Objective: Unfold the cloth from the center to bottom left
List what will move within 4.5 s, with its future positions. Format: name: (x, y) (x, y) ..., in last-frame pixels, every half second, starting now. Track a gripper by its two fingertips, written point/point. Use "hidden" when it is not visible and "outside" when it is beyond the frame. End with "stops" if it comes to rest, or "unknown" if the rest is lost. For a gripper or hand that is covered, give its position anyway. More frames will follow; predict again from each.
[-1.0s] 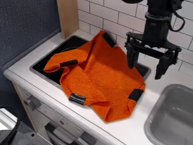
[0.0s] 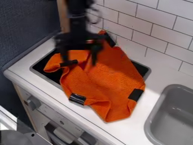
orange cloth with black tape: (99, 77) (99, 77) (98, 77) (97, 77) (93, 74) (84, 72) (79, 70) (79, 71) stops
black robot gripper: (65, 62)/(93, 66) (55, 85)/(81, 84) (54, 93)/(74, 91) (57, 92)/(65, 90) (46, 80)/(51, 80) (31, 73)/(36, 73) (24, 70)/(29, 70) (27, 70)/(36, 70) (46, 65)/(63, 66) (64, 61)/(90, 62)

